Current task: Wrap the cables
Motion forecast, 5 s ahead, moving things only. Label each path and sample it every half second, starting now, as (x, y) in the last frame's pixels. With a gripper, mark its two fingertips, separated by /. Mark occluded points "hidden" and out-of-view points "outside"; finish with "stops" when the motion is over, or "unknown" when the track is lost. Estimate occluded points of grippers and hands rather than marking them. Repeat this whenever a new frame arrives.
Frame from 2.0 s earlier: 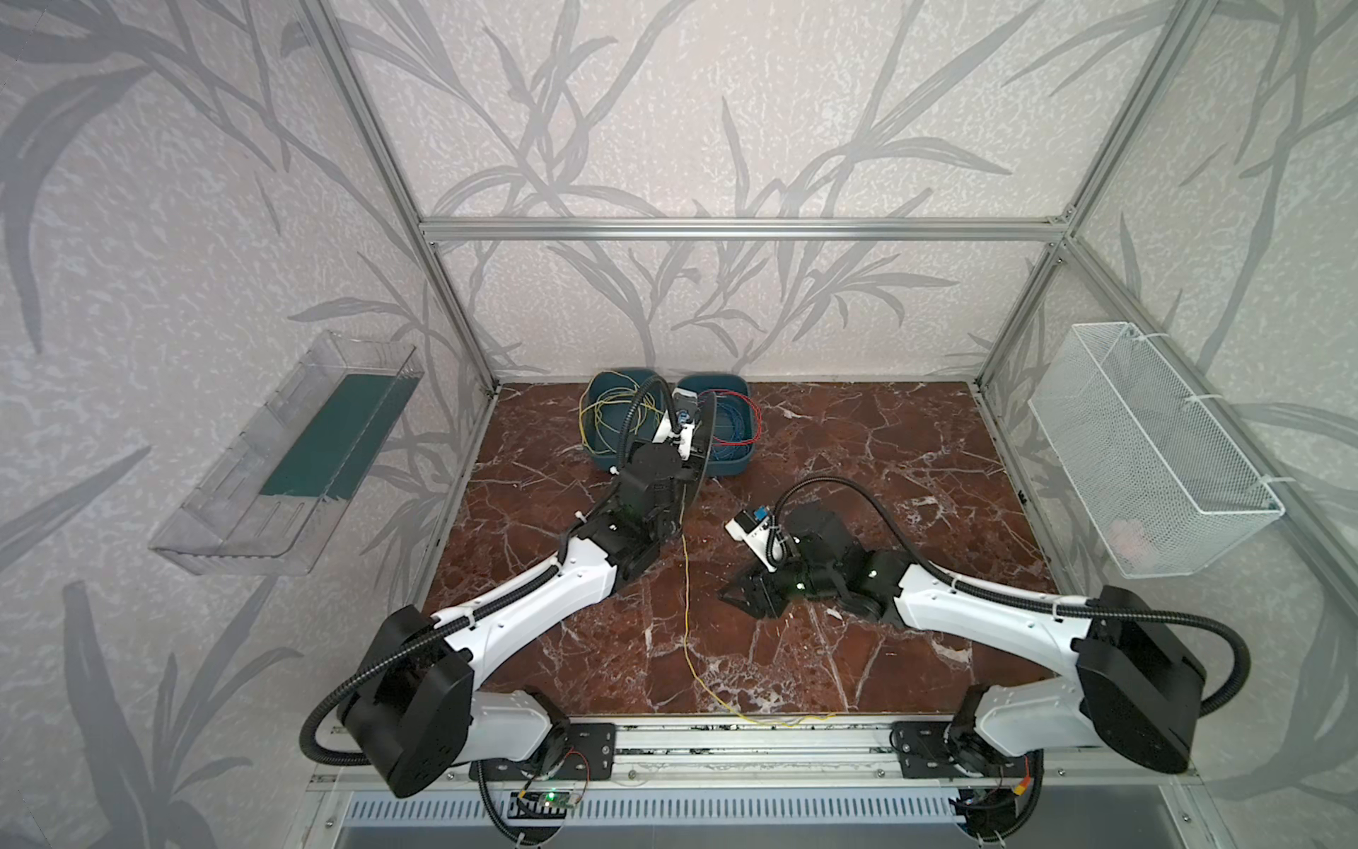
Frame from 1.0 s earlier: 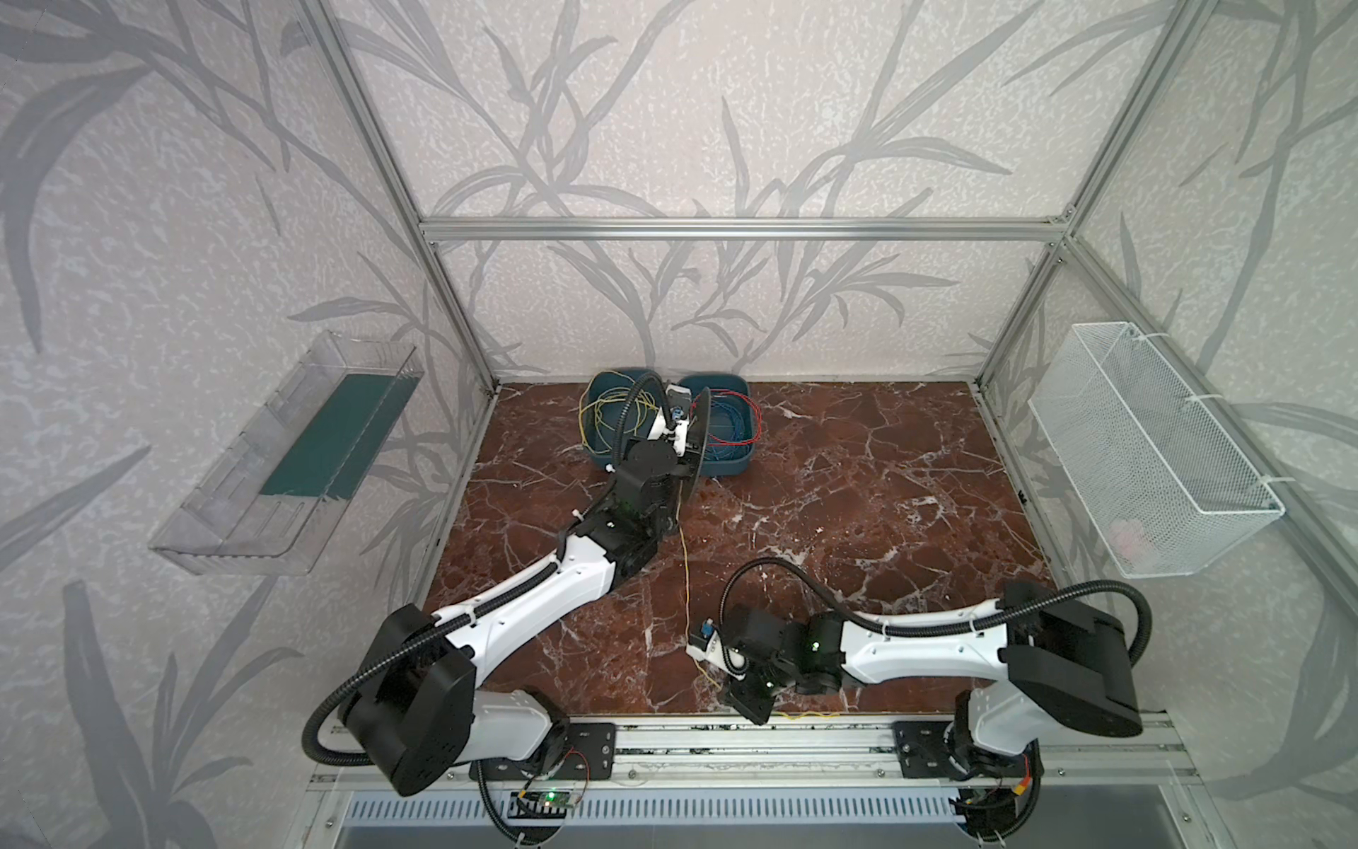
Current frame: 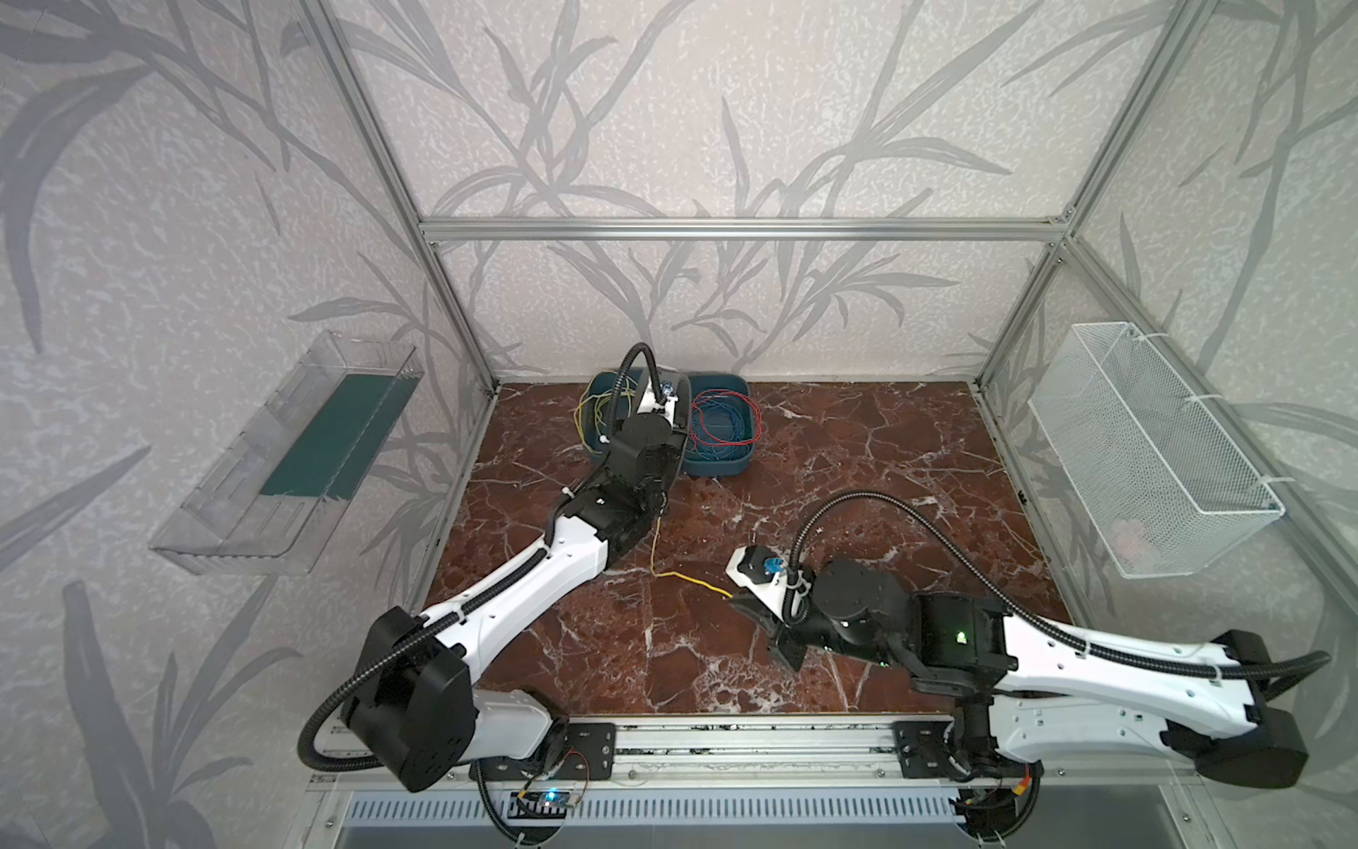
grey cable spool: (658, 427) (666, 450) (684, 472) (700, 479) (709, 421) (717, 419) (704, 490) (674, 522) (668, 518) (674, 520) (677, 524)
yellow cable: (677, 575) (728, 471) (755, 436) (774, 413) (761, 439) (749, 490) (735, 557) (717, 590) (703, 611) stops
left gripper: (639, 429)/(668, 433) (647, 448)/(675, 458) (659, 463)/(679, 481) (669, 464)/(683, 488) (674, 409)/(685, 437) (681, 413)/(694, 437) (677, 492)/(699, 503) (656, 525)/(683, 532) (651, 521)/(679, 531) (657, 523)/(685, 535) (660, 526)/(687, 539)
right gripper: (734, 596)/(741, 605) (779, 486)/(785, 495) (825, 427)/(829, 438) (850, 394)/(852, 406) (794, 463)/(797, 475) (758, 537)/(763, 548) (756, 596)/(763, 607) (757, 620)/(766, 630) (763, 633)/(772, 643) stops

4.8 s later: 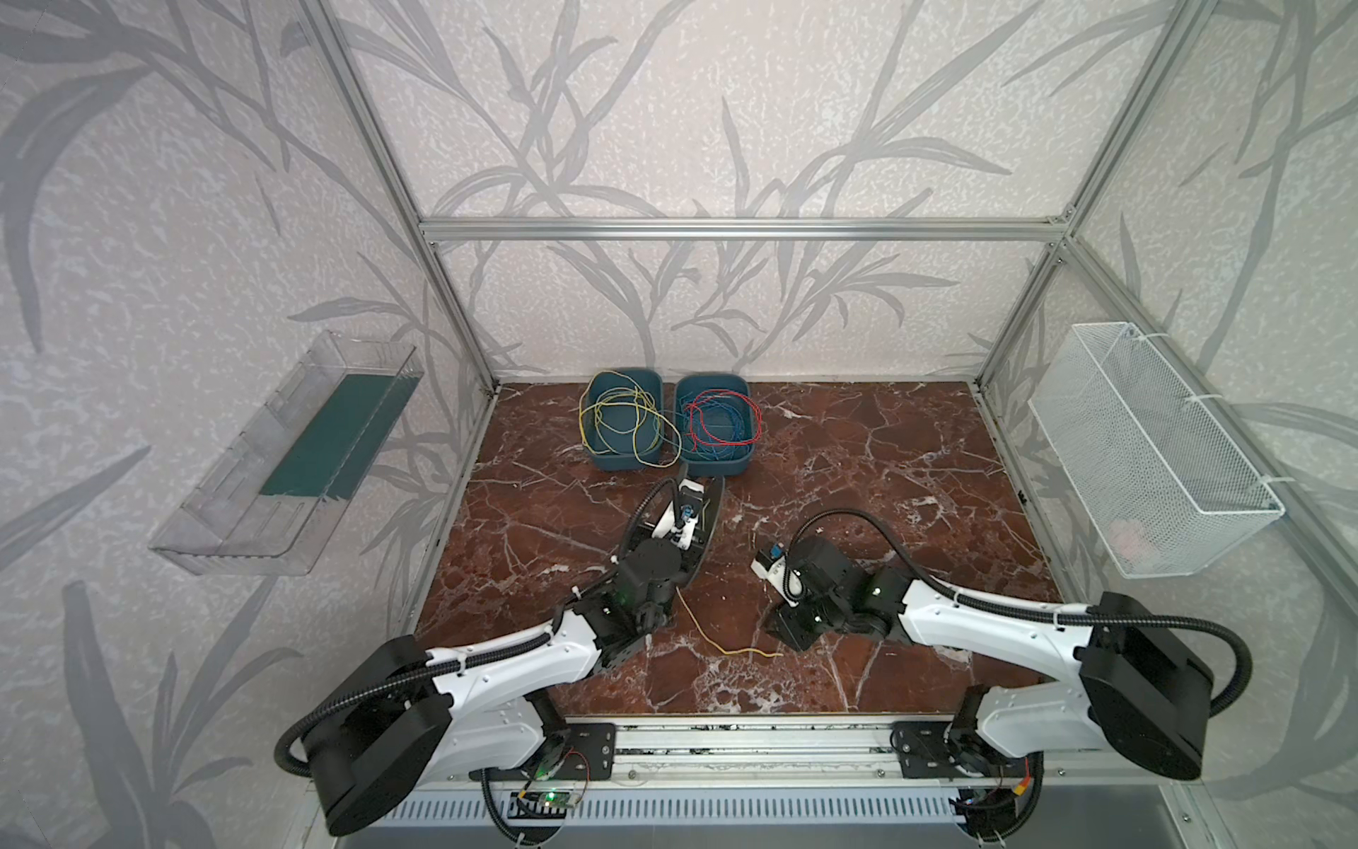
grey cable spool: (677, 524) (677, 524) (681, 507) (676, 470) (667, 438) (678, 493) (685, 529) (693, 521) (708, 473) (711, 418) (706, 404)
yellow cable: (694, 616) (692, 611) (696, 591) (693, 562) (689, 528) (705, 492) (716, 480) (710, 496) (703, 469) (705, 422) (704, 408)
left gripper: (660, 526)/(687, 539) (660, 526)/(687, 539) (663, 512)/(690, 522) (657, 475)/(685, 482) (647, 439)/(676, 445) (659, 491)/(683, 505) (662, 524)/(681, 546) (661, 519)/(675, 545) (672, 471)/(682, 498) (677, 416)/(685, 441) (675, 408)/(693, 426)
right gripper: (766, 624)/(783, 641) (760, 652)/(772, 664) (760, 656)/(771, 667) (756, 655)/(765, 665) (748, 611)/(754, 620) (777, 484)/(782, 492) (797, 402)/(801, 410) (789, 414)/(793, 423) (775, 455)/(780, 464) (751, 499)/(755, 509) (731, 485)/(737, 494)

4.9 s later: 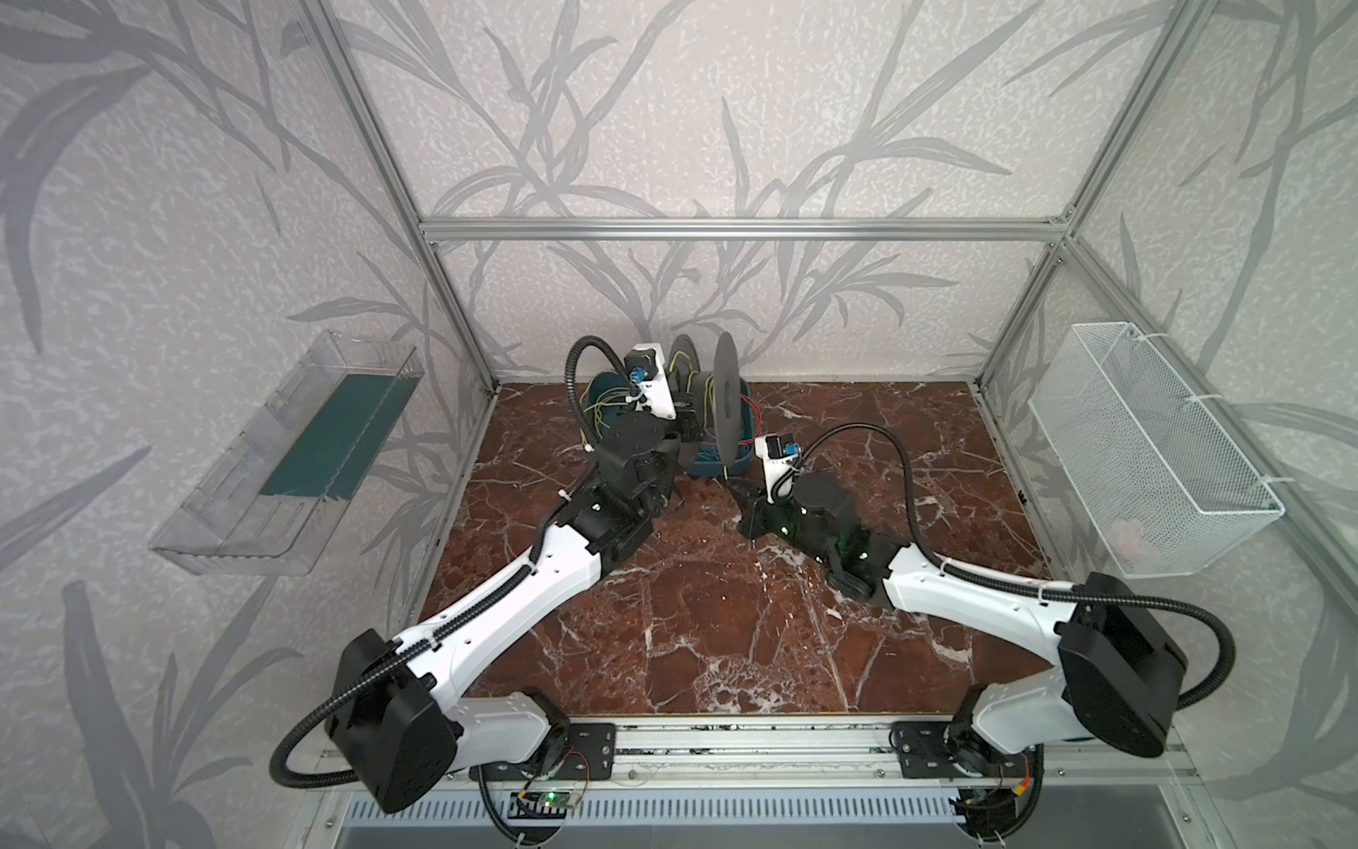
grey cable spool: (705, 401) (713, 414) (718, 438) (719, 462) (720, 480) (721, 493) (722, 507) (726, 517) (729, 514) (723, 510) (724, 527)
yellow cable: (702, 405) (711, 416) (718, 440) (721, 465) (722, 482) (723, 495) (725, 509) (734, 518) (742, 517) (733, 513) (725, 530)
left gripper: (673, 405)/(690, 424) (685, 418)/(706, 432) (694, 442)/(717, 453) (696, 467)/(719, 477) (696, 484)/(719, 495) (696, 496)/(718, 509) (696, 510)/(717, 524) (698, 521)/(718, 537) (701, 521)/(720, 540) (709, 519)/(727, 540) (733, 548)/(751, 549)
right gripper: (732, 486)/(738, 495) (727, 483)/(733, 491) (724, 490)/(730, 499) (721, 500)/(727, 509) (718, 510)/(725, 519) (717, 520)/(723, 529) (715, 534)/(721, 542) (726, 545)/(733, 555) (758, 540)/(767, 554) (832, 508)/(845, 543) (864, 498)/(876, 535)

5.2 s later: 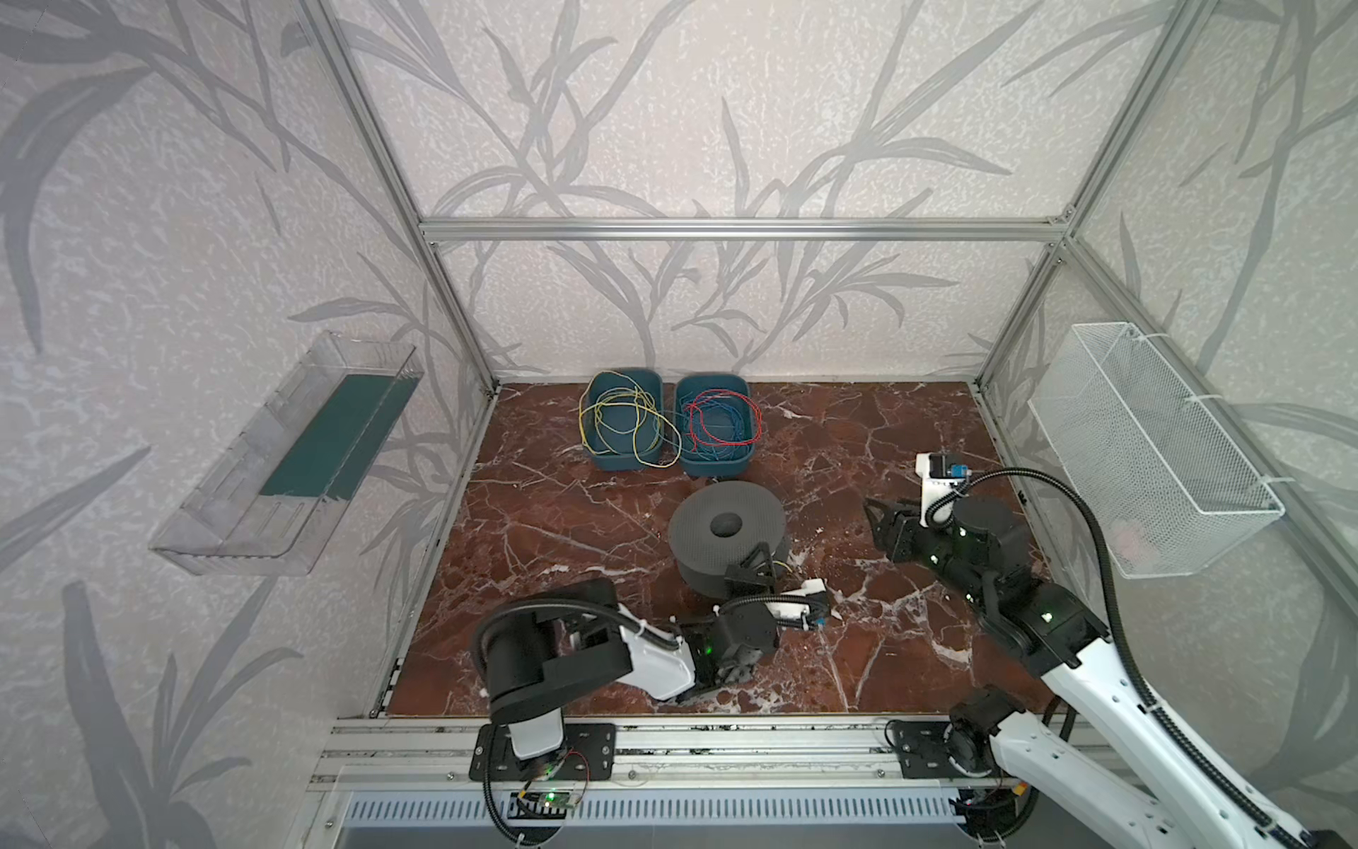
left gripper: (743, 565)/(762, 552) (751, 582)/(770, 567) (757, 569)/(781, 556) (764, 556)/(791, 545) (719, 524)/(762, 514) (592, 507)/(664, 512) (524, 517)/(605, 505) (507, 524)/(584, 505) stops
right gripper: (864, 501)/(876, 537) (862, 503)/(874, 539) (863, 502)/(875, 538) (864, 501)/(876, 537) (851, 492)/(866, 531) (845, 490)/(864, 535) (843, 503)/(856, 542) (859, 531)/(866, 560) (866, 501)/(872, 533) stops

